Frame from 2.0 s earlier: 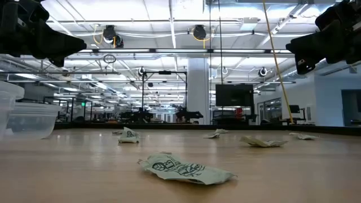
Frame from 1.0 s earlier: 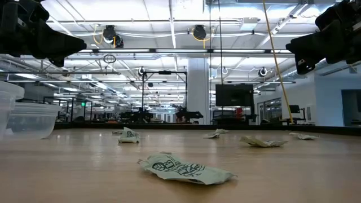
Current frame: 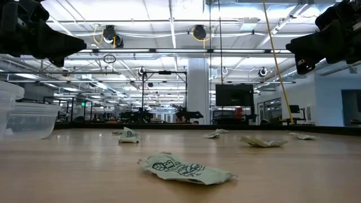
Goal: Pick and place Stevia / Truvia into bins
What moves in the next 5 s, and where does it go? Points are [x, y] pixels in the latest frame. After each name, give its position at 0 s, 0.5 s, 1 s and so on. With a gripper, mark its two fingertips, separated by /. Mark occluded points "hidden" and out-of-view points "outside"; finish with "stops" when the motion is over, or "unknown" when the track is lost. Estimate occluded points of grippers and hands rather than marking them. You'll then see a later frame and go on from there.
robot's left gripper: [86, 46]/[83, 43] [86, 46]/[83, 43] [85, 40]/[83, 34] [85, 38]/[82, 32] [89, 47]/[89, 43] [94, 60]/[95, 57] [104, 45]/[104, 41] [112, 47]/[112, 43] [117, 68]/[119, 66] [118, 79]/[120, 77] [119, 80]/[121, 78]
robot's right gripper: [293, 52]/[290, 55] [293, 52]/[290, 55] [293, 52]/[290, 55] [292, 37]/[288, 41] [289, 30]/[286, 34] [275, 71]/[274, 72] [251, 80]/[250, 79] [228, 100]/[226, 97] [224, 128]/[223, 124] [226, 130]/[226, 127] [223, 127]/[223, 127]

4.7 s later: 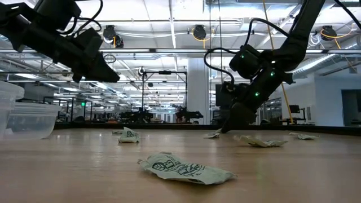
pale green sweetener packet: [222, 131] [211, 120] [193, 90] [188, 57] [185, 41] [186, 53] [185, 57] [185, 56] [184, 56] [182, 61] [125, 75]
robot's left gripper: [118, 80]/[120, 79] [119, 80]/[121, 78] [119, 80]/[121, 78] [136, 42]/[135, 39] [169, 45]/[169, 44] [175, 47]/[175, 45] [174, 48]/[174, 46] [183, 58]/[183, 59] [183, 60]/[183, 60] [181, 64]/[181, 64] [119, 77]/[118, 77]
robot's right gripper: [226, 128]/[226, 128] [212, 119]/[212, 119] [195, 96]/[195, 96] [187, 39]/[187, 39] [188, 42]/[188, 42] [188, 53]/[188, 53] [187, 55]/[187, 55] [187, 53]/[187, 53] [187, 52]/[187, 53] [187, 60]/[186, 66] [195, 94]/[195, 99]

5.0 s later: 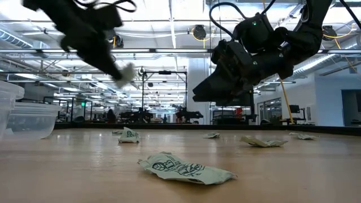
pale green sweetener packet: [125, 75] [41, 92] [25, 120] [33, 134] stops
pale green sweetener packet: [212, 136] [212, 136] [212, 136] [212, 136] [213, 136] [215, 135] [211, 136] [212, 136] [212, 136] [206, 136] [197, 136]
robot's left gripper: [119, 77]/[118, 77] [31, 93]/[31, 93] [15, 108]/[13, 108] [32, 95]/[31, 95] [76, 82]/[76, 81] [86, 83]/[86, 83] [89, 84]/[89, 84] [99, 80]/[99, 80] [107, 76]/[106, 75] [115, 71]/[115, 70] [118, 68]/[118, 67]
robot's right gripper: [195, 94]/[195, 99] [195, 93]/[195, 99] [196, 96]/[196, 101] [209, 115]/[208, 118] [217, 128]/[216, 127] [220, 131]/[221, 131] [221, 130]/[221, 132] [222, 133]/[222, 133] [222, 132]/[222, 132] [220, 138]/[220, 138] [216, 141]/[216, 141]

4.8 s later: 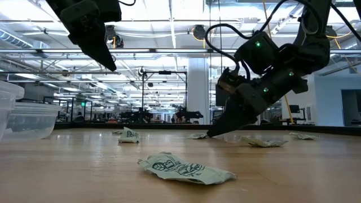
pale green sweetener packet: [197, 136] [197, 136] [197, 136] [197, 136] [194, 136] [188, 108] [182, 84] [183, 85] [182, 85] [179, 80] [146, 75]
robot's left gripper: [116, 70]/[116, 69] [122, 65]/[122, 64] [122, 65]/[122, 64] [122, 65]/[122, 64] [122, 65]/[122, 65] [129, 66]/[129, 65] [164, 74]/[165, 73] [175, 84]/[177, 80] [175, 85]/[180, 80] [177, 84]/[179, 82] [166, 88]/[166, 88]
robot's right gripper: [218, 143]/[218, 143] [211, 136]/[211, 136] [200, 118]/[200, 118] [202, 128]/[202, 127] [202, 144]/[202, 143] [187, 106]/[188, 106] [184, 81]/[184, 81] [186, 84]/[186, 84] [184, 78]/[184, 77] [183, 72]/[183, 71] [184, 76]/[186, 72]

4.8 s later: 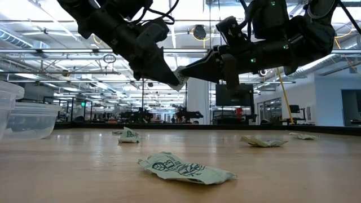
pale green sweetener packet: [178, 79] [98, 68] [18, 57] hidden hidden hidden hidden hidden hidden hidden hidden
robot's left gripper: [177, 83]/[177, 83] [123, 72]/[123, 72] outside outside outside outside [140, 48]/[140, 44] [127, 109]/[128, 111] [116, 129]/[116, 132] [116, 133]/[116, 135] [117, 136]/[117, 136]
robot's right gripper: [183, 74]/[183, 72] [184, 77]/[186, 72] [185, 78]/[187, 73] [184, 78]/[187, 73] [185, 76]/[186, 69] [229, 55]/[221, 56] [266, 86]/[257, 88] [247, 73]/[240, 73] [258, 91]/[249, 88] [253, 85]/[244, 83] [253, 85]/[244, 83]

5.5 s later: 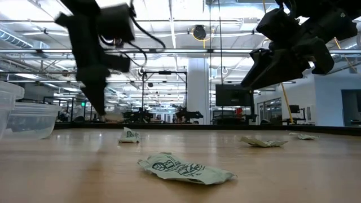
pale green sweetener packet: [112, 117] [38, 87] [25, 107] [24, 119] [20, 127] [17, 129] stops
pale green sweetener packet: [304, 136] [304, 136] [304, 136] [304, 136] [304, 136] [304, 136] [297, 136] [289, 135] [268, 115] [227, 66] [198, 51]
robot's left gripper: [100, 115]/[100, 115] [18, 82]/[18, 82] [5, 102]/[4, 102] [8, 109]/[8, 109] [16, 108]/[15, 110] outside [82, 72]/[82, 71] [117, 57]/[119, 56] [137, 53]/[140, 51] [176, 48]/[179, 43] [188, 52]/[191, 48]
robot's right gripper: [252, 84]/[244, 82] [252, 84]/[244, 82] [252, 84]/[244, 83] [253, 85]/[246, 84] [254, 88]/[247, 87] [279, 113]/[276, 110] [298, 127]/[295, 124] [297, 140]/[295, 138] [262, 105]/[262, 106] [224, 52]/[224, 52] [193, 46]/[193, 46]

